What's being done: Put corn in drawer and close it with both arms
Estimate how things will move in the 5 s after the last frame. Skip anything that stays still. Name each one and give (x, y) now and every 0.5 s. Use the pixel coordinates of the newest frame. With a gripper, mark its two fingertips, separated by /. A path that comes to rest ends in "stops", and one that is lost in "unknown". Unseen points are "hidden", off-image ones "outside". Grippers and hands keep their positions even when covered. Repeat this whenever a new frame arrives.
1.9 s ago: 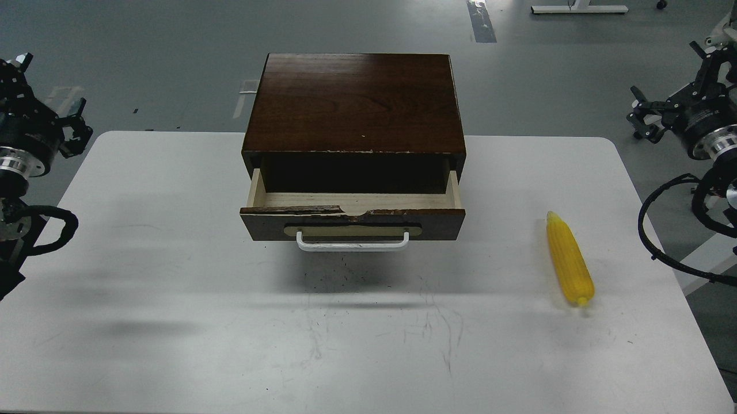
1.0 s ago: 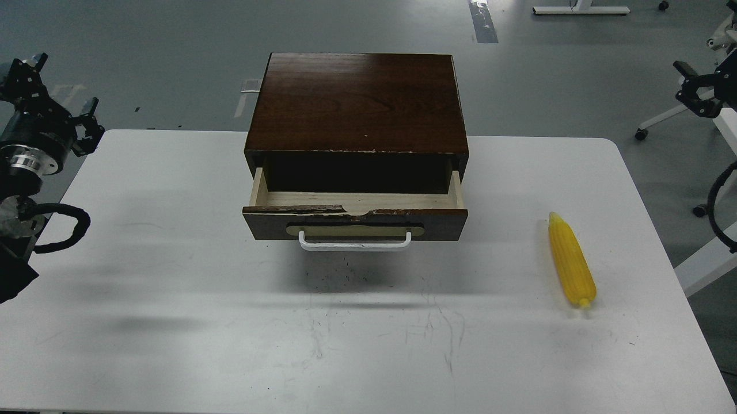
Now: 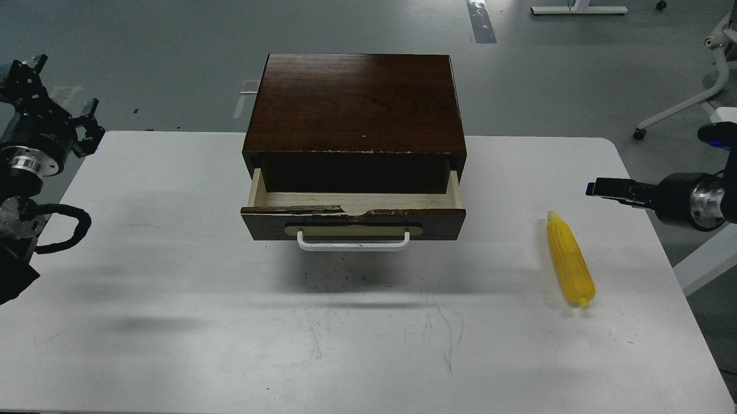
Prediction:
yellow corn cob: (570, 260) (570, 260) (568, 256) (585, 139) (455, 66) (386, 130) (378, 167) (385, 174) (386, 190) (385, 198) (386, 198)
robot's left gripper: (33, 56)/(83, 96) (30, 74)/(79, 112) (23, 82)/(72, 119) (5, 81)/(56, 119) outside/(23, 111) outside/(18, 111) outside outside outside outside outside
robot's right gripper: (591, 186)/(633, 199) (554, 232)/(593, 240) (554, 254)/(556, 254) (577, 147)/(577, 147) (436, 52)/(436, 52) (371, 141)/(371, 141) (371, 175)/(371, 175) (375, 192)/(384, 170) (374, 193)/(392, 153) (357, 91)/(396, 55) outside

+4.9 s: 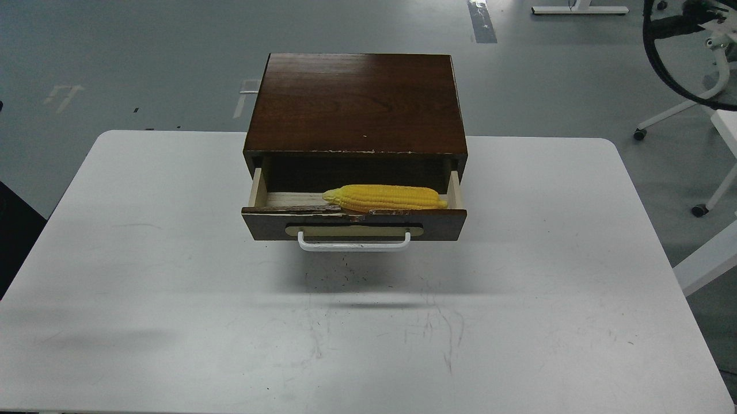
yellow corn cob: (386, 198) (386, 198) (386, 198) (386, 198) (386, 198) (386, 198) (386, 198) (382, 192) (382, 175) hidden hidden
wooden drawer with white handle: (354, 207) (354, 207) (354, 207) (354, 207) (354, 207) (354, 207) (354, 207) (351, 201) (352, 185) (354, 175) (355, 172)
robot's left gripper: outside outside outside (282, 124)/(271, 122) (319, 211)/(319, 211) (356, 261)/(356, 261) (345, 254)/(345, 254) (333, 245)/(333, 245) (309, 220)/(309, 220) (297, 204)/(297, 204) (305, 197)/(305, 197)
robot's right gripper: outside outside outside/(626, 16) outside/(637, 33) outside/(636, 36) outside/(640, 37) outside/(642, 37) outside/(645, 36) outside/(645, 35) stops

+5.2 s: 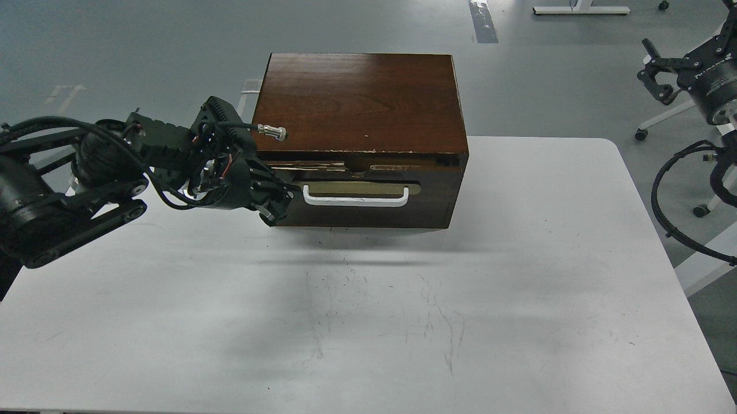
robot's left gripper: (305, 195)/(305, 195) (315, 211)/(315, 211) (331, 220)/(331, 220) (325, 210)/(325, 210) (318, 203)/(318, 203) (319, 197)/(319, 197) (318, 194)/(318, 194) (330, 199)/(330, 199) (343, 45)/(338, 55) outside outside/(95, 36)
robot's right gripper: outside/(650, 38) outside/(654, 37) outside/(657, 37) outside/(657, 38) outside/(664, 38) outside/(665, 38) outside/(670, 37) outside/(679, 35) outside/(735, 35) outside outside

